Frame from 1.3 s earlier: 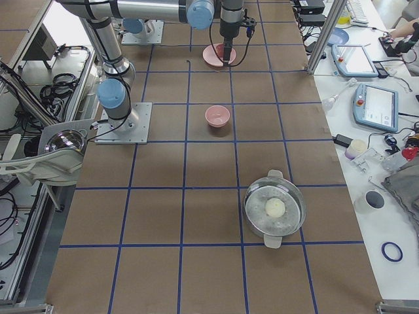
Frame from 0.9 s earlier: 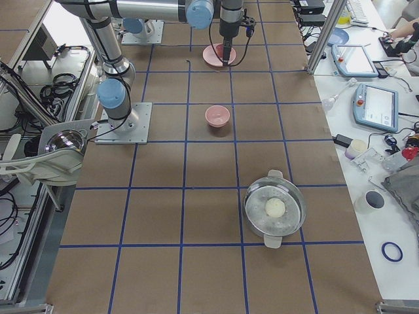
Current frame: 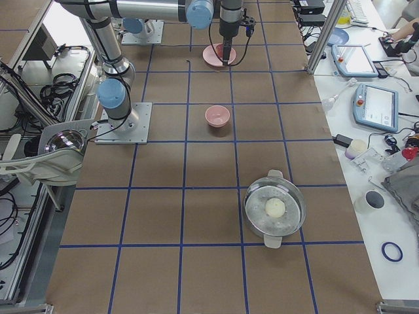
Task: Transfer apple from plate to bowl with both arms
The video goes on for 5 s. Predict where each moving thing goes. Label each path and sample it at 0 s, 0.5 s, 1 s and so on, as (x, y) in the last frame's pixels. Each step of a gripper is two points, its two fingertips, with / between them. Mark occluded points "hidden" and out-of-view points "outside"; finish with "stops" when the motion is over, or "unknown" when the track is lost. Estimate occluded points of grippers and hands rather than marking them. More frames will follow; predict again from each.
small pink bowl: (217, 116) (217, 116) (217, 116) (217, 116) (217, 116) (217, 116) (217, 116) (217, 117) (217, 117) (220, 106) (220, 96)
robot's left gripper: outside outside outside outside (220, 0)/(225, 9) (216, 27)/(222, 36) (215, 42)/(221, 51) (219, 47)/(225, 56) (221, 49)/(226, 56) (225, 47)/(231, 52) (226, 47)/(236, 50)
robot's right gripper: (226, 53)/(225, 65) (226, 53)/(225, 66) (226, 54)/(225, 66) (226, 54)/(225, 66) (230, 64)/(228, 76) (228, 88)/(231, 102) (220, 113)/(221, 128) (215, 121)/(215, 135) (214, 127)/(214, 133) (220, 121)/(220, 122) (220, 98)/(220, 99)

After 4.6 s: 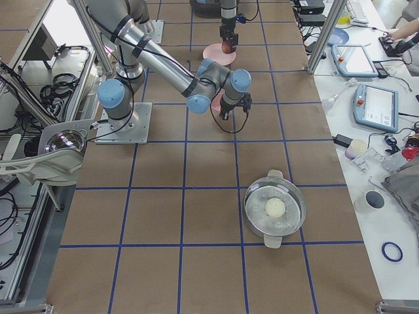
red apple: (227, 47) (226, 48) (225, 48) (222, 55) (218, 66) (214, 75) (216, 76) (217, 80) stops
small pink bowl: (221, 103) (220, 93) (218, 84) stops
robot's left gripper: (226, 47)/(233, 52) (225, 49)/(236, 51) (222, 52)/(234, 54) (215, 59)/(227, 61) (210, 67)/(221, 70) (210, 75)/(220, 78) (211, 73)/(222, 77) (219, 63)/(231, 65) (221, 41)/(234, 41) (214, 10)/(223, 15) outside
robot's right gripper: (221, 115)/(221, 116) (219, 93)/(219, 94) (215, 90)/(215, 91) (219, 85)/(218, 93) (230, 83)/(228, 97) (234, 78)/(231, 93) (230, 72)/(227, 86) (227, 62)/(224, 76) (224, 54)/(223, 67) (222, 53)/(221, 66) (227, 48)/(226, 61)

